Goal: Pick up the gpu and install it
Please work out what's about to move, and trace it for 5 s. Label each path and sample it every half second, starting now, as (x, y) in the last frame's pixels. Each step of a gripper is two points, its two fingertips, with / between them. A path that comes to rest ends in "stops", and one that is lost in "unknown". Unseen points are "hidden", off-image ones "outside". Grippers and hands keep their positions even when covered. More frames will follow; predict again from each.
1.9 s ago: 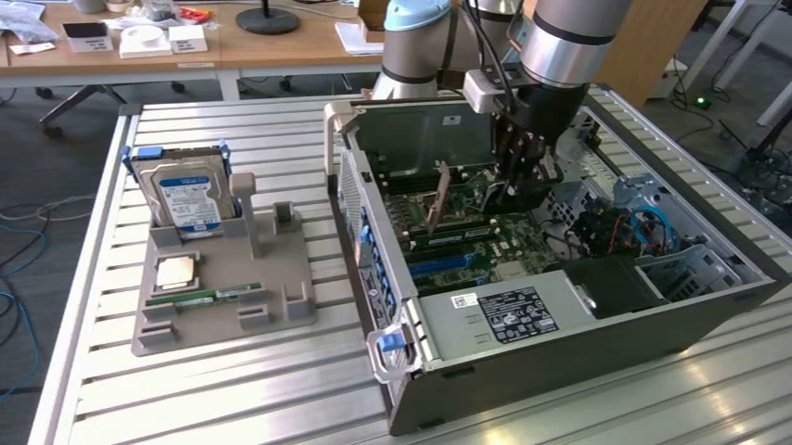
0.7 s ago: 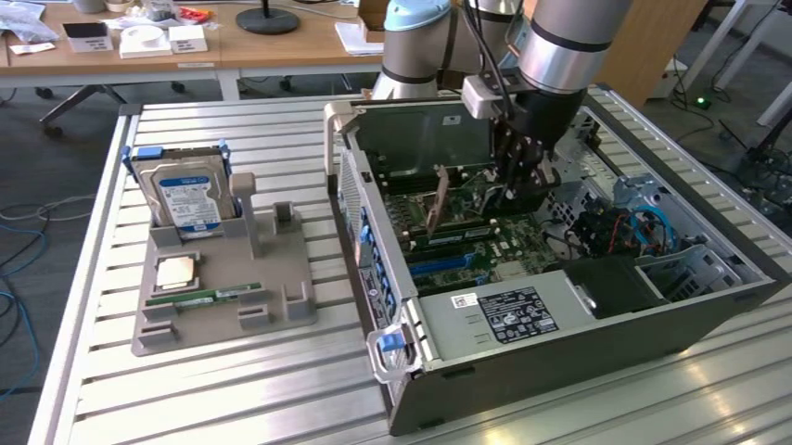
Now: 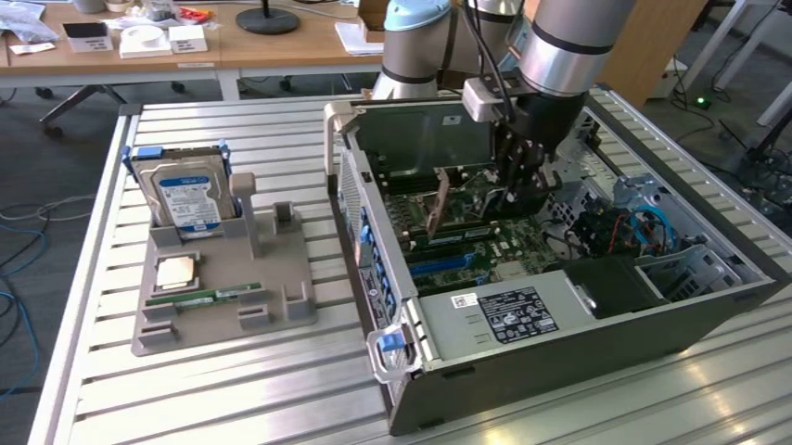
graphics card with metal bracket: (486, 199) (485, 201) (483, 202) (481, 204) (481, 206) (479, 206) (478, 207) (478, 208) stops
gripper: (498, 196)/(503, 205) (496, 197)/(501, 207) (494, 199)/(499, 208) (495, 202)/(500, 211) (493, 204)/(498, 214) (492, 204)/(497, 214) (492, 204)/(497, 214) (491, 205)/(496, 215) stops

